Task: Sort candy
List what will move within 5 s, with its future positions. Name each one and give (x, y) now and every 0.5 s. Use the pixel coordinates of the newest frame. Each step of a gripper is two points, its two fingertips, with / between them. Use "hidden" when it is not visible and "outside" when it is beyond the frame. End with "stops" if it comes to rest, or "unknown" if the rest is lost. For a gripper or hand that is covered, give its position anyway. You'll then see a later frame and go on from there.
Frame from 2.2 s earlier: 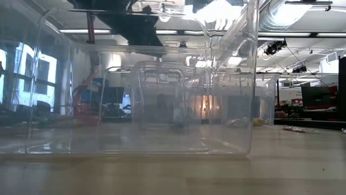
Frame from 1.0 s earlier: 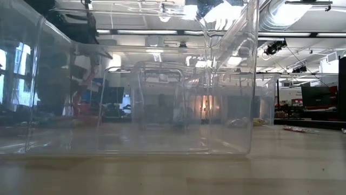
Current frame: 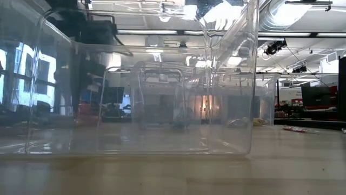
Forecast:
yellow and red candy packet: (61, 118) (64, 119) (74, 116) (88, 101) (93, 94) (94, 110) (94, 122) stops
robot's left gripper: (71, 103)/(73, 105) (64, 109)/(63, 112) (57, 119)/(55, 122) (83, 89)/(83, 89) (102, 84)/(102, 84) (98, 85)/(100, 85) (66, 105)/(68, 108) (58, 119)/(58, 121) (57, 98)/(57, 98) (142, 34)/(142, 34) (152, 52)/(157, 46)
robot's right gripper: (198, 20)/(198, 20) (197, 20)/(197, 20) (197, 20)/(197, 20) (197, 20)/(197, 20) (195, 32)/(195, 32) (193, 32)/(193, 32) (190, 30)/(190, 30) (189, 29)/(189, 29) (190, 30)/(190, 30) (189, 26)/(189, 26) (188, 8)/(188, 8)

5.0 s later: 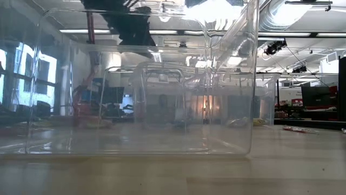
yellow candy packet: (30, 125) (30, 125) (30, 125) (30, 125) (30, 125) (30, 125) (30, 125) (30, 125) (31, 125) (37, 126) (44, 127)
robot's left gripper: (152, 52)/(157, 46) (85, 64)/(96, 65) (39, 99)/(56, 103) (35, 101)/(54, 104) (30, 110)/(47, 110) (43, 95)/(48, 96) (28, 112)/(28, 112) (36, 121)/(36, 121) (55, 103)/(55, 103) (41, 111)/(41, 111) (44, 121)/(44, 121)
robot's right gripper: (188, 8)/(188, 8) (190, 9)/(190, 9) (192, 13)/(192, 13) (191, 20)/(191, 20) (193, 22)/(193, 22) (196, 26)/(196, 26) (194, 27)/(194, 27) (193, 26)/(193, 26) (193, 26)/(193, 26) (189, 32)/(189, 32) (185, 32)/(185, 32)

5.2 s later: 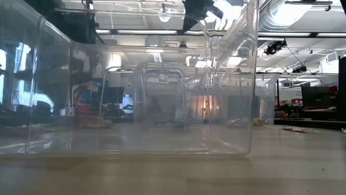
robot's left gripper: (59, 104)/(59, 104) (48, 102)/(49, 102) (62, 103)/(67, 104) (49, 117)/(59, 119) (56, 121)/(59, 122) (84, 73)/(86, 72) (147, 33)/(149, 29) (157, 38)/(163, 22) (157, 39)/(161, 18) (108, 12)/outside (88, 37)/(92, 20)
robot's right gripper: (185, 31)/(185, 31) (184, 31)/(184, 31) (182, 30)/(182, 30) (182, 30)/(182, 30) (181, 28)/(181, 28) (183, 23)/(183, 23) (191, 8)/(191, 8) (193, 6)/(193, 6) (194, 3)/(194, 3) outside outside

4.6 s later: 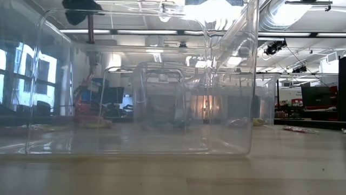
yellow and red candy packet: (94, 122) (94, 122) (95, 122) (95, 101) (95, 75) (135, 21) (157, 2) (158, 1) (161, 2) (190, 11) (224, 28)
robot's left gripper: (105, 6)/outside (80, 53)/(89, 42) (84, 92)/(95, 92) (89, 121)/(95, 123) (96, 78)/(96, 78) (134, 16)/(134, 15) (155, 3)/(156, 3) (154, 7)/(154, 7) outside outside (120, 28)/(124, 20)
robot's right gripper: outside outside (204, 2)/(204, 2) (204, 2)/(204, 2) (204, 2)/(204, 2) outside outside/(167, 4) outside/(173, 5) outside/(164, 9) (165, 2)/(166, 2) (227, 22)/(227, 22)

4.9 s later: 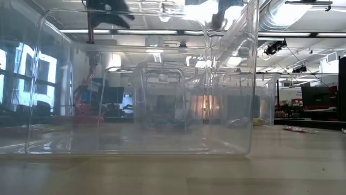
yellow and red candy packet: (220, 19) (239, 76) (248, 121) stops
yellow candy packet: (47, 128) (47, 128) (47, 128) (47, 128) (49, 127) (63, 113) (131, 11) (154, 2) (164, 1) hidden (71, 54)
robot's left gripper: (130, 19)/(135, 12) (101, 45)/(106, 33) (76, 53)/(80, 41) (41, 92)/(49, 92) (40, 120)/(46, 124) (62, 101)/(62, 101) (131, 5)/(131, 5) outside outside outside (94, 40)/(99, 26)
robot's right gripper: (216, 16)/(216, 16) (236, 47)/(238, 47) (230, 55)/(238, 53) (223, 51)/(230, 50) (222, 50)/(229, 49) (222, 49)/(229, 48) (183, 14)/(190, 20) outside outside (195, 2)/(195, 2) (245, 36)/(245, 36)

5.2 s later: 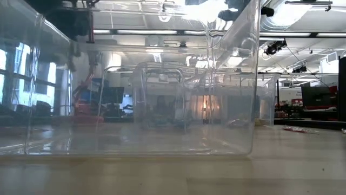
yellow and red candy packet: (249, 122) (252, 119) (256, 115) (258, 115) (258, 123) stops
yellow candy packet: (71, 54) (67, 54) (64, 54) (61, 54) (61, 53) (74, 43) (132, 8) (163, 11) (171, 9) (173, 9) (177, 9)
clear plastic bin: (244, 100) (246, 97) (248, 93) (249, 93) (248, 99) stops
robot's left gripper: (73, 61)/(79, 47) (32, 59)/(36, 41) outside outside outside outside (125, 2)/(125, 2) (156, 7)/(156, 7) (165, 4)/(165, 4) (168, 4)/(168, 4) (172, 4)/(173, 3)
robot's right gripper: (240, 40)/(241, 40) (241, 45)/(250, 43) (229, 65)/(237, 67) (220, 85)/(229, 89) (218, 81)/(226, 85) (209, 33)/(216, 43) outside outside/(176, 6) (175, 3)/(182, 14) (174, 5)/(180, 14) (177, 10)/(178, 11)

